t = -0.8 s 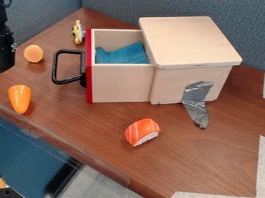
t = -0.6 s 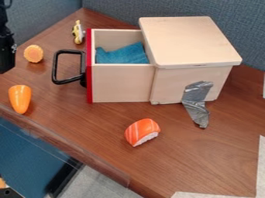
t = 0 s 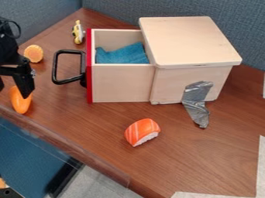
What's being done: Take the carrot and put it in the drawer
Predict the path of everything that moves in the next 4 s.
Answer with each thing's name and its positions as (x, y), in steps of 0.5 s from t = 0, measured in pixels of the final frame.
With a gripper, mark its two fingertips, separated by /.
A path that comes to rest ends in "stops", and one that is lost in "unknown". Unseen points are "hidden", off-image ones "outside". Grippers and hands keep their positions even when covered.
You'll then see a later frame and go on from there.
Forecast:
orange toy carrot: (21, 98) (20, 98) (19, 99) (19, 92) (31, 60) (42, 27) (94, 33) (122, 55) (125, 59)
black robot gripper: (0, 93)/(25, 98) (1, 99)/(31, 102) (1, 100)/(30, 103) (7, 99)/(31, 99) (19, 69)/(44, 66) (31, 39)/(56, 33) (82, 44)/(106, 41) (108, 60)/(134, 59) (110, 61)/(140, 62)

